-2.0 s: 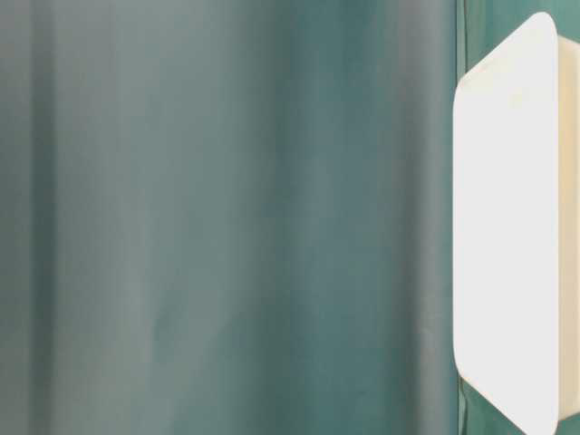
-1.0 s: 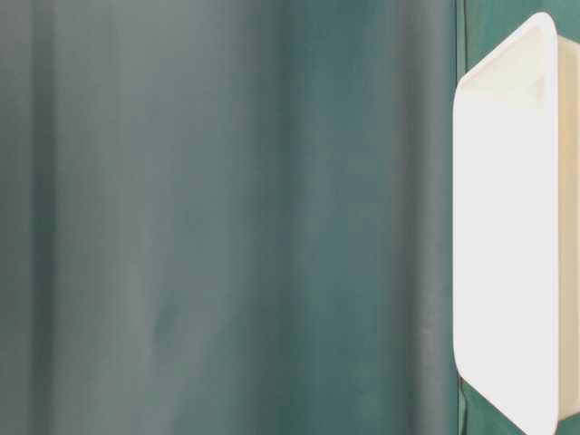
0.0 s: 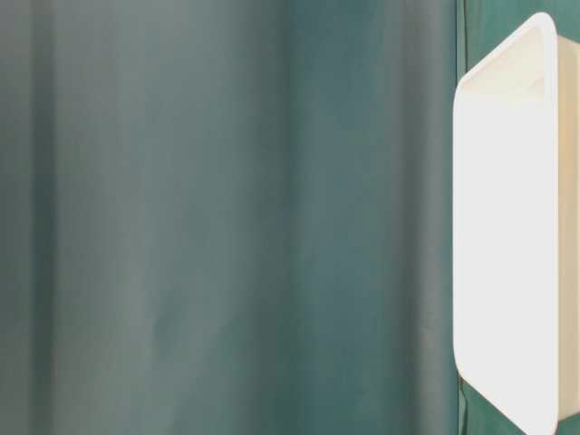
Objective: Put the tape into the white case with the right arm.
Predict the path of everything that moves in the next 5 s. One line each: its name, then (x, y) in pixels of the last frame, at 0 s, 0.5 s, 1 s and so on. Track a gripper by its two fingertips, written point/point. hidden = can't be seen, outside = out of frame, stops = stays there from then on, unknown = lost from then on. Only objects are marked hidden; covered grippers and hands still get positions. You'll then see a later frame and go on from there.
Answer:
robot's right gripper: outside outside outside (506, 55)/(467, 101) (576, 248)/(523, 262) outside/(556, 338) outside outside outside outside outside

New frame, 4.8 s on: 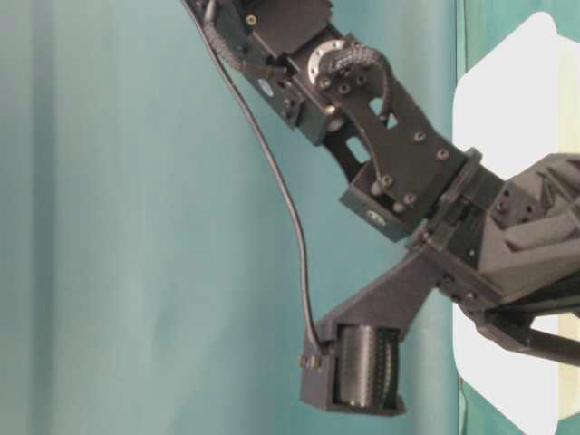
white tape roll: hidden hidden hidden hidden (531, 372) (480, 345) (477, 330) (510, 321) (539, 318) (545, 321) (546, 322)
robot's right gripper: outside outside outside outside outside/(574, 394) (485, 352)/(479, 347) (493, 344)/(488, 339) (491, 347)/(486, 342) (495, 353)/(482, 342) (482, 274)/(469, 266) (427, 101)/(419, 105)

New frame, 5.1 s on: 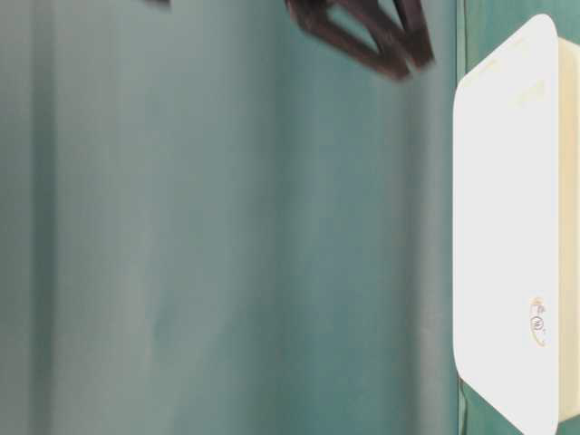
robot's right gripper: (417, 63)/(410, 69) outside outside outside outside outside outside outside outside outside outside

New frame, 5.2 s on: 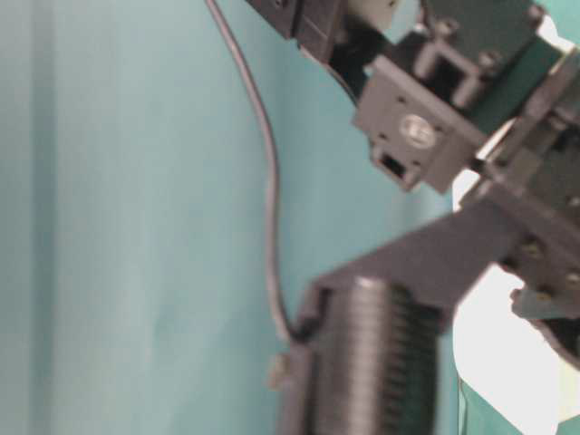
green tape roll: hidden hidden hidden hidden hidden hidden (474, 368) (459, 348) (431, 312) (484, 318) (508, 322)
robot's right gripper: outside outside outside outside outside outside (526, 405)/(519, 400) (427, 328)/(424, 323) (418, 308)/(415, 303) (440, 327)/(412, 292) (473, 262)/(440, 235)

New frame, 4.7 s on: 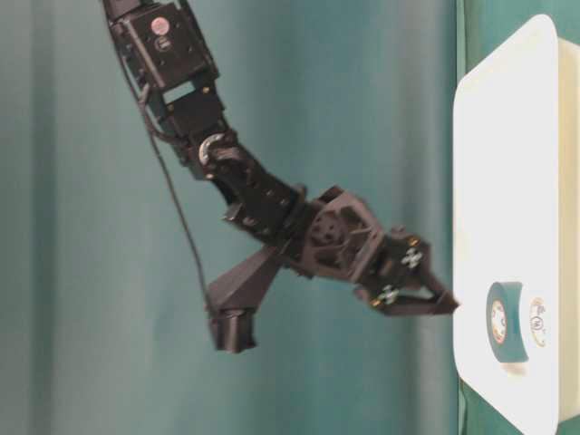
robot's right gripper: (453, 318)/(423, 284) (457, 205)/(427, 184) (470, 52)/(441, 54) outside outside outside outside outside outside/(560, 71) outside/(578, 108) outside

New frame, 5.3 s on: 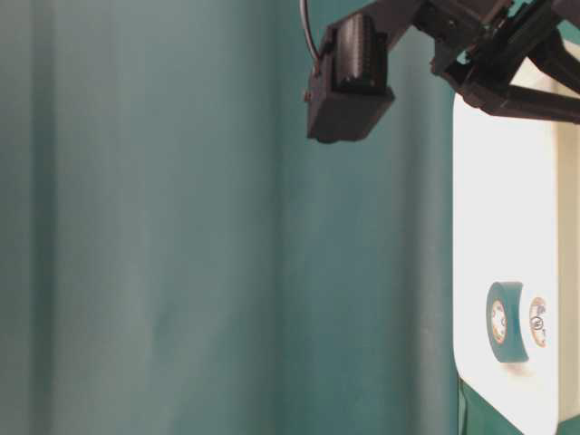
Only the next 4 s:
yellow tape roll: hidden hidden hidden (572, 149) (553, 154) (480, 149) (506, 130) (542, 118) (544, 118)
robot's right gripper: outside outside outside outside (578, 132)/(570, 134) (489, 154)/(485, 153) (524, 105)/(518, 105) (539, 106)/(499, 104) (505, 17)/(470, 27)

